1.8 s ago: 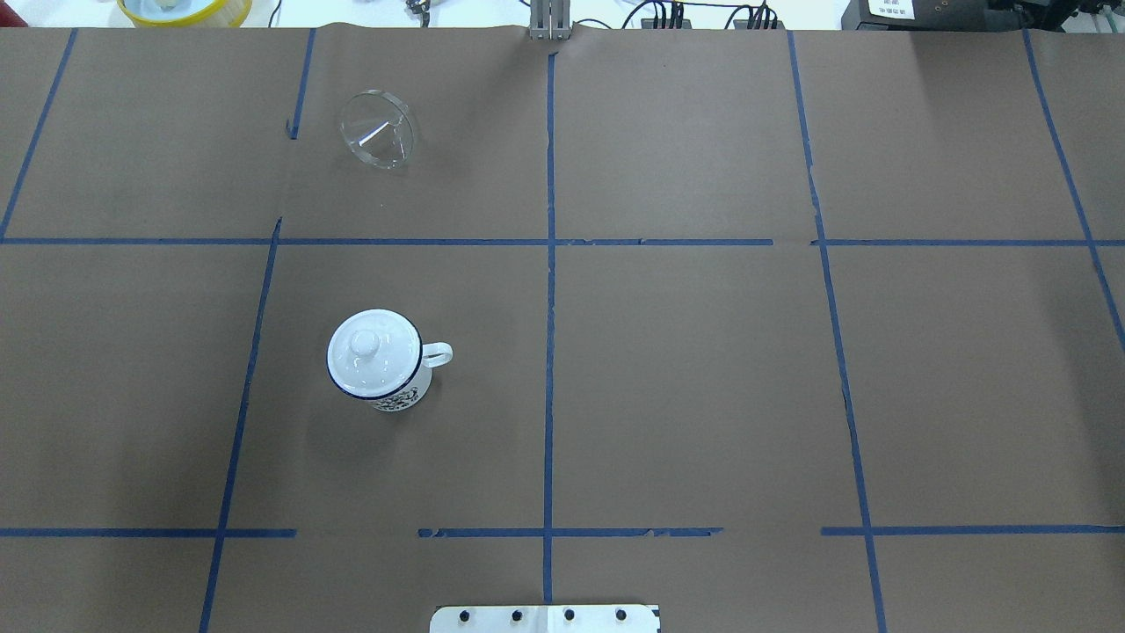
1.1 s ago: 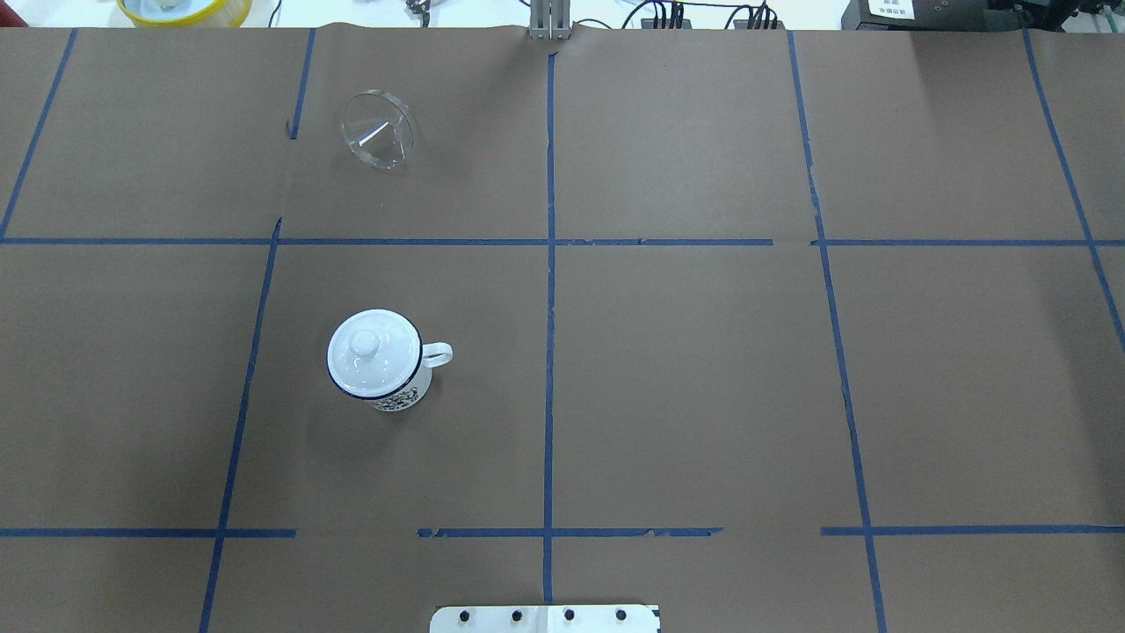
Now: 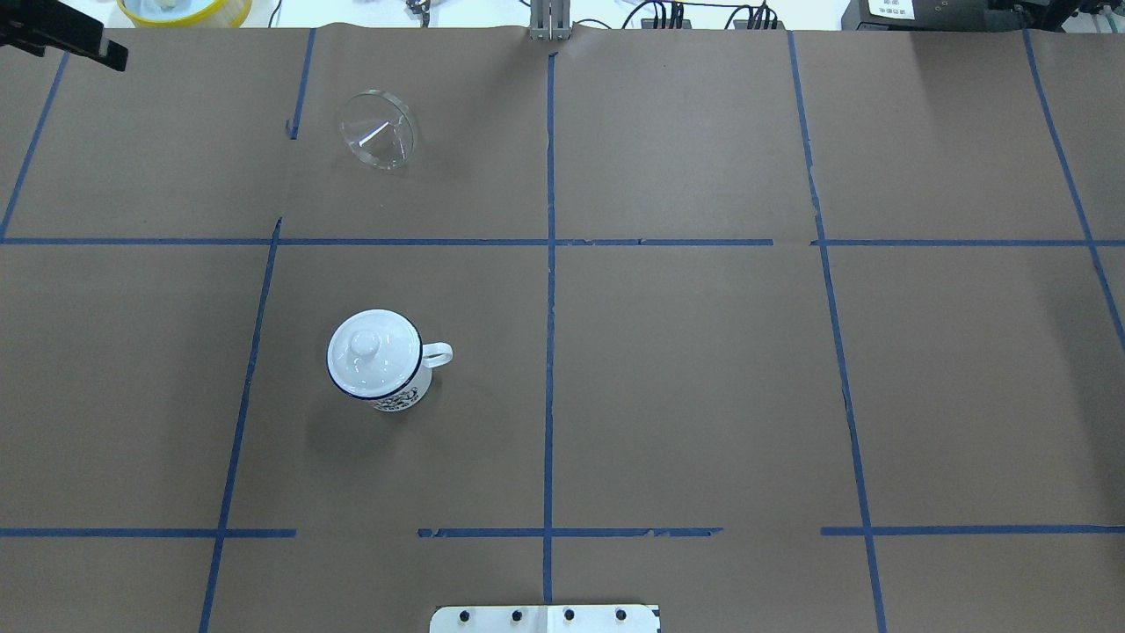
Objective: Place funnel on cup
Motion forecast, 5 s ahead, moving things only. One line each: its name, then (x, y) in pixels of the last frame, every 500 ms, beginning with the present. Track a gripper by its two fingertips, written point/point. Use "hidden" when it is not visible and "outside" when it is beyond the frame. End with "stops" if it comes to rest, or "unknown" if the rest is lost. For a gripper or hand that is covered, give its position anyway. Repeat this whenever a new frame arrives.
white round lid: (373, 353) (373, 353) (373, 353) (373, 353) (373, 353) (373, 353) (373, 353) (364, 354) (279, 337) (244, 346) (273, 378)
robot's left gripper: (53, 53)/(127, 67) (234, 198)/(305, 197) (297, 276)/(373, 270) (319, 311)/(391, 305) (331, 328)/(397, 323) (335, 335)/(399, 330) (349, 337)/(387, 335) (348, 338)/(376, 336) (271, 286)/(302, 288) (211, 326)/(240, 329) (260, 365)/(285, 367)

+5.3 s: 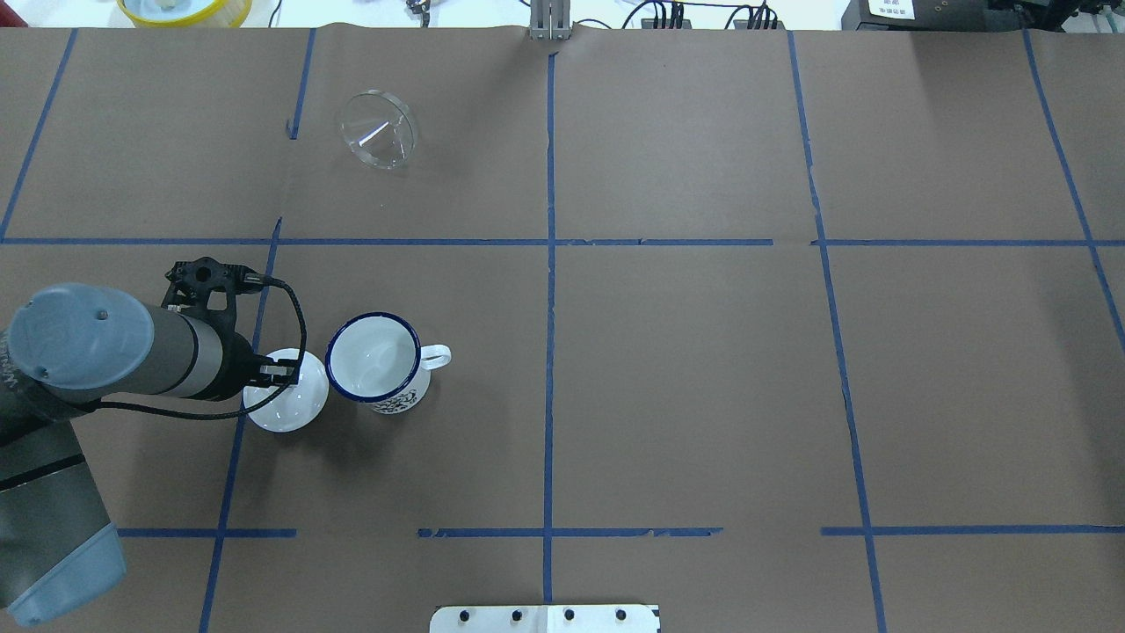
clear glass funnel: (378, 130) (378, 130) (378, 130) (378, 130) (378, 130) (378, 130) (378, 130) (378, 130) (378, 130) (379, 130) (395, 111)
robot's left gripper: (267, 375)/(292, 377) (272, 379)/(296, 380) (257, 375)/(309, 379) (230, 283)/(300, 277) (308, 212)/(355, 167) (392, 152)/(412, 90) (395, 146)/(409, 88) (380, 129)/(390, 80) (374, 119)/(382, 79) (382, 102)/(384, 90) (383, 69)/(383, 66)

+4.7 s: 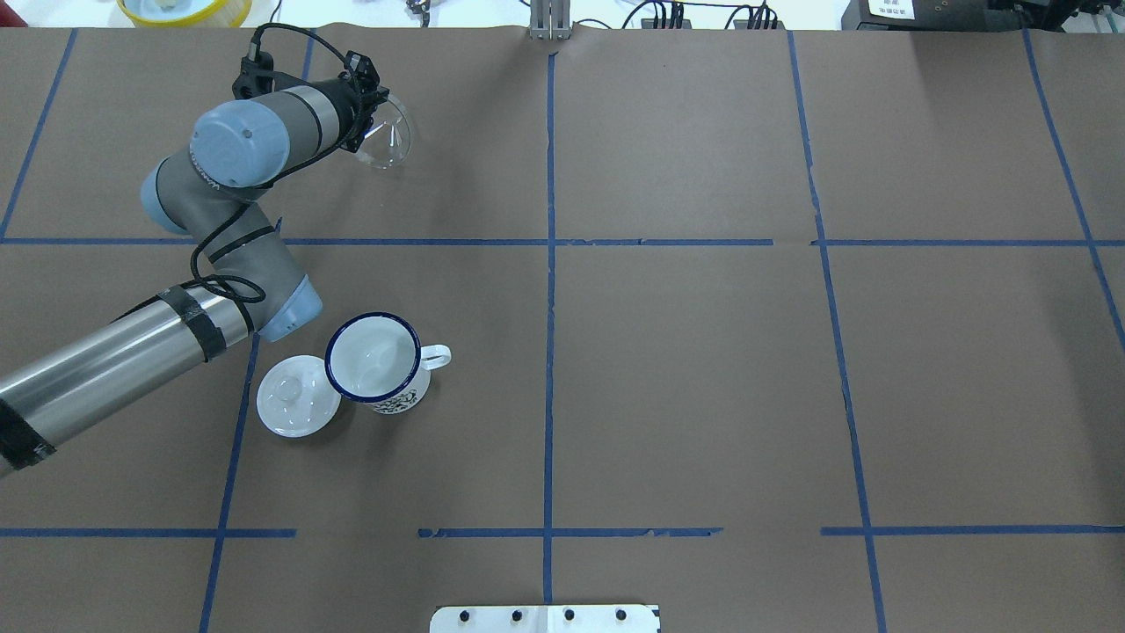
clear glass funnel: (380, 130) (406, 96) (424, 84) (385, 146) (340, 236) (347, 307) (365, 336) (371, 348) stops
robot's left gripper: (382, 93)/(382, 90) (393, 39)/(393, 36) (441, 31)/(442, 27) (415, 90)/(418, 87) (377, 213)/(381, 212) (389, 292)/(393, 291) (404, 317)/(407, 316) (416, 328)/(420, 328) (409, 338)/(412, 337) (406, 339)/(426, 336) (344, 303)/(418, 305)

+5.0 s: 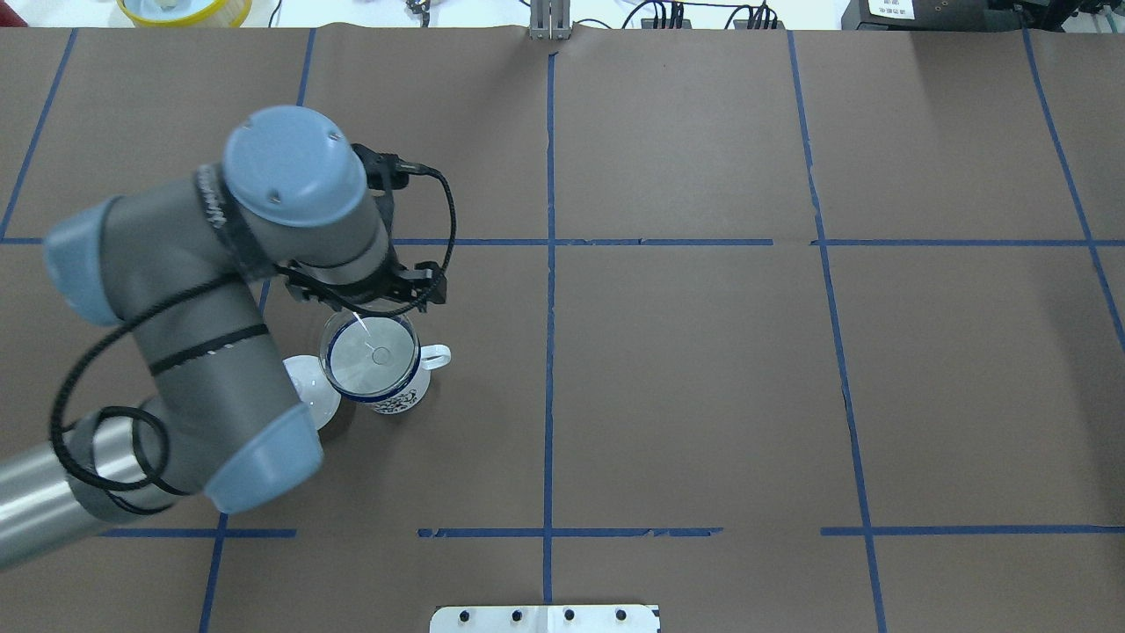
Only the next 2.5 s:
robot's left gripper: (346, 305)/(420, 306) (129, 191)/(196, 218) outside outside outside outside

